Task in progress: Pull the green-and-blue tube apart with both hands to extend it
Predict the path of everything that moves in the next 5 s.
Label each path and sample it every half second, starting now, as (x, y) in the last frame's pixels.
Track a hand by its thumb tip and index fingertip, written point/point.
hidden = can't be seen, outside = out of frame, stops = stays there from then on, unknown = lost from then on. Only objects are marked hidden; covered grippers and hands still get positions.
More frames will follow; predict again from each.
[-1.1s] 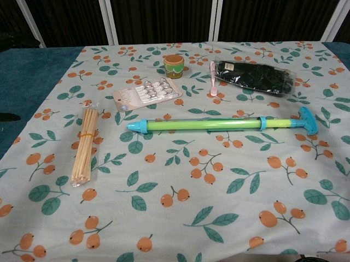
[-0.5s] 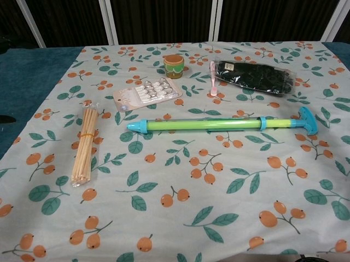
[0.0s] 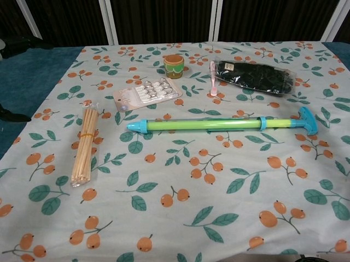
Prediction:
green-and-blue tube water squirter: (222, 124) (222, 124) (222, 124) (222, 124) (225, 122) (228, 124) (217, 124) (203, 125) (197, 123) (195, 121) (193, 120)
left robot hand: (31, 120)/(53, 47) (79, 118)/(98, 78) (124, 121)/(135, 96) (138, 130)/(146, 110) (148, 137)/(154, 117) (151, 133)/(157, 117) (141, 126)/(146, 112) (124, 126)/(129, 112) (118, 124)/(123, 110) (116, 122)/(122, 108) (116, 120)/(121, 106)
right robot hand: outside outside outside outside outside outside outside (334, 106)/(323, 71) (283, 124)/(279, 103) (272, 128)/(271, 116) (267, 133)/(267, 122)

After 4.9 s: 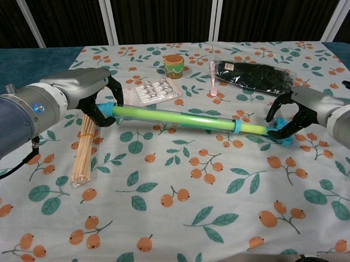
green-and-blue tube water squirter: (193, 120) (194, 120) (194, 120) (195, 119) (198, 118) (200, 115) (202, 109) (199, 103) (196, 100) (197, 99) (216, 111)
left robot hand: (115, 120)/(121, 106) (116, 120)/(121, 106) (116, 120)/(122, 106) (118, 119)/(124, 105) (120, 117)/(126, 103) (118, 115)/(124, 101) (107, 110)/(112, 97) (81, 103)/(86, 92) (56, 99)/(61, 90) (50, 100)/(56, 90) (42, 113)/(55, 79)
right robot hand: (267, 133)/(267, 121) (266, 135)/(267, 125) (266, 134)/(268, 124) (266, 134)/(268, 124) (267, 132)/(269, 124) (273, 129)/(276, 120) (290, 123)/(293, 115) (309, 118)/(312, 109) (326, 115)/(329, 107) (334, 114)/(337, 106) (339, 119)/(344, 82)

